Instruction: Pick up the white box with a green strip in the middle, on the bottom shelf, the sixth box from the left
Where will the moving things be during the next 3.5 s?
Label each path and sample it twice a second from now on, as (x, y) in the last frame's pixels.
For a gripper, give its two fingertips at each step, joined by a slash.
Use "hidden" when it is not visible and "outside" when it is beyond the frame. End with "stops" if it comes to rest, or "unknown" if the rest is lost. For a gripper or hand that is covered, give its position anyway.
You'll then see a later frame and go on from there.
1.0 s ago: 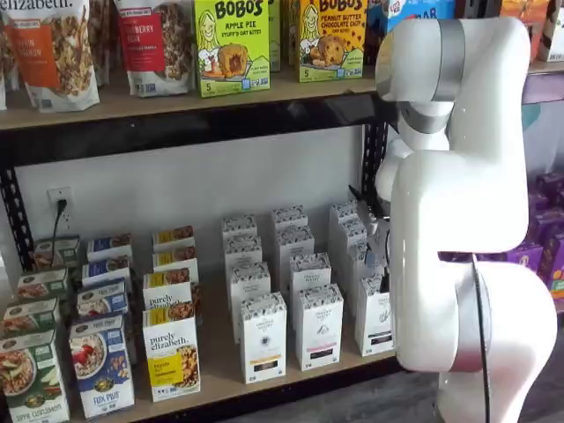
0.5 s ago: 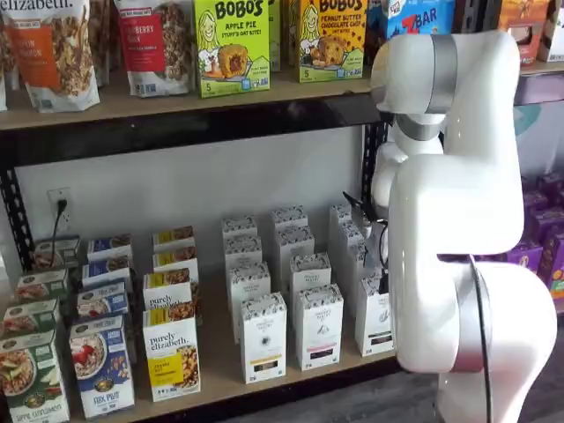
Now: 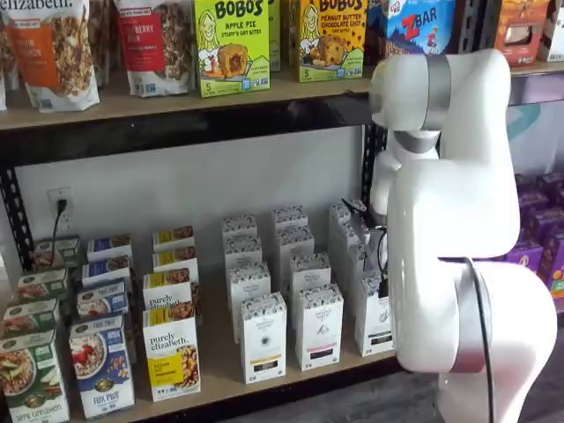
robot gripper: (383, 298)/(376, 281) (382, 305)/(375, 287) (382, 308)/(375, 291) (383, 309)/(376, 292) (383, 308)/(376, 293) (383, 307)/(377, 294) (384, 308)/(378, 296) (385, 312)/(379, 300)

